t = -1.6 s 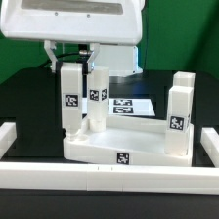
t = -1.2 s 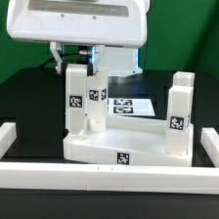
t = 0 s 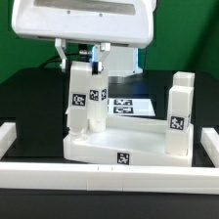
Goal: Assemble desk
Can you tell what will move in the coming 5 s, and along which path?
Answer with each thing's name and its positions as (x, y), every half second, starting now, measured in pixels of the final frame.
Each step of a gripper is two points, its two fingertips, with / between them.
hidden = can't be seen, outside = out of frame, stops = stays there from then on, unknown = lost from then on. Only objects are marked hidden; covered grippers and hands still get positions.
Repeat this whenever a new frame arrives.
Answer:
white desk leg: (79, 99) (73, 97) (68, 95) (69, 87) (78, 86) (78, 91) (78, 96) (82, 100) (82, 105) (81, 106) (81, 106)
gripper: (71, 72)/(91, 74) (60, 64)/(80, 68) (61, 64)/(80, 67) (62, 54)/(81, 55) (68, 57)/(88, 58) (69, 66)/(88, 67) (70, 67)/(89, 69) (74, 74)/(93, 75) (74, 78)/(93, 79) (73, 80)/(92, 82) (63, 79)/(102, 84)

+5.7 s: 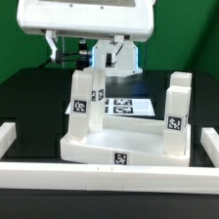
white desk leg: (81, 106) (81, 106) (81, 106) (81, 106) (81, 106) (83, 106) (84, 106) (86, 106) (90, 107) (95, 107) (99, 107)
white desk top: (127, 142) (127, 142) (127, 142) (127, 142) (128, 142) (129, 142) (131, 142) (135, 141) (138, 141) (142, 139) (145, 138)
white desk leg: (177, 122) (177, 122) (177, 122) (177, 122) (177, 122) (180, 121) (182, 121) (186, 120) (190, 117) (194, 114) (197, 111)
white desk leg: (179, 105) (179, 105) (179, 105) (179, 105) (179, 105) (179, 105) (180, 104) (183, 104) (182, 102) (179, 101) (177, 99)
gripper: (61, 66)/(104, 69) (66, 78)/(107, 79) (72, 85)/(113, 82) (67, 85)/(109, 82) (62, 87)/(104, 85) (73, 87)/(93, 86) (74, 87)/(93, 86) (77, 86)/(95, 87) (78, 88)/(94, 89) (91, 87)/(101, 90) (91, 87)/(105, 91)

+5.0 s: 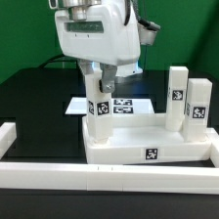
white desk leg: (99, 107) (99, 107) (99, 107) (99, 107) (101, 107) (101, 108) (100, 108) (101, 108) (105, 109) stops
white desk leg: (97, 101) (97, 101) (97, 101) (97, 101) (97, 101) (97, 101) (97, 101) (95, 102) (92, 103) stops
white desk leg: (177, 99) (177, 99) (177, 99) (177, 99) (177, 99) (177, 99) (176, 99) (174, 99) (169, 98) stops
gripper: (91, 87)/(105, 91) (84, 88)/(115, 92) (82, 91)/(122, 91) (80, 94)/(121, 90) (87, 94)/(111, 90) (90, 93)/(108, 91) (89, 93)/(107, 93) (98, 92)/(111, 94) (93, 92)/(119, 96) (86, 93)/(126, 94) (85, 97)/(125, 94)

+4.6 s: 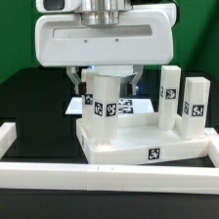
white desk leg: (169, 98) (169, 98) (169, 98) (170, 98) (172, 98) (171, 98) (164, 96) stops
gripper: (85, 94)/(126, 94) (85, 97)/(125, 94) (94, 97)/(116, 94) (97, 97)/(112, 94) (93, 96)/(111, 95) (94, 95)/(111, 96) (99, 95)/(118, 97) (89, 95)/(130, 97) (89, 100)/(130, 97) (91, 102)/(124, 95) (100, 100)/(113, 97)

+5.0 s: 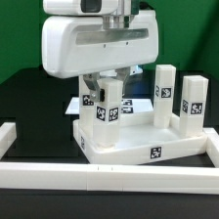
white desk leg: (107, 113) (106, 113) (106, 113) (115, 113) (118, 114) (119, 114) (119, 114) (119, 114) (117, 114) (116, 114) (111, 114)
white desk top: (139, 137) (140, 137) (138, 136) (136, 135) stops
white desk leg: (89, 103) (90, 103) (88, 103) (86, 104) stops
white desk leg: (194, 107) (194, 108) (193, 106) (190, 102) (189, 101) (189, 101) (189, 101) (189, 101) (188, 102) (188, 102) (190, 104)
white desk leg: (164, 96) (166, 97) (163, 96) (154, 93) (152, 93) (152, 93) (152, 93) (152, 93) (151, 93) (151, 94) (156, 95)
gripper: (100, 100)/(113, 97) (97, 100)/(113, 97) (94, 99)/(113, 98) (107, 98)/(124, 99) (101, 97)/(136, 101) (94, 101)/(136, 99) (96, 102)/(134, 97) (99, 103)/(128, 96) (103, 103)/(122, 96) (106, 102)/(119, 98) (100, 100)/(117, 98)

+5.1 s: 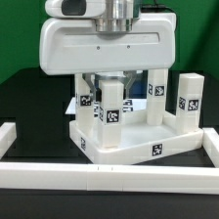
white desk leg: (111, 115) (111, 115) (113, 115) (116, 116) (116, 116) (118, 116) (118, 116) (121, 117) (122, 117) (122, 117) (125, 117)
white desk leg: (85, 104) (85, 104) (84, 104) (84, 105) (84, 105) (84, 105) (84, 105) (85, 105) (86, 105) (87, 105) (90, 105)
white desk leg: (190, 104) (190, 104) (189, 103) (188, 102) (188, 102) (187, 101) (187, 101) (187, 101) (188, 100) (190, 100) (191, 100)
white desk leg: (157, 95) (157, 95) (153, 94) (151, 93) (151, 93) (149, 93) (149, 93) (148, 93) (150, 92) (151, 92) (153, 92)
gripper: (99, 100)/(117, 99) (100, 100)/(119, 100) (106, 100)/(122, 102) (109, 100)/(127, 103) (103, 100)/(143, 102) (105, 105)/(146, 101) (104, 107)/(139, 100) (107, 107)/(131, 101) (110, 105)/(125, 102) (114, 104)/(133, 104) (121, 103)/(138, 105)

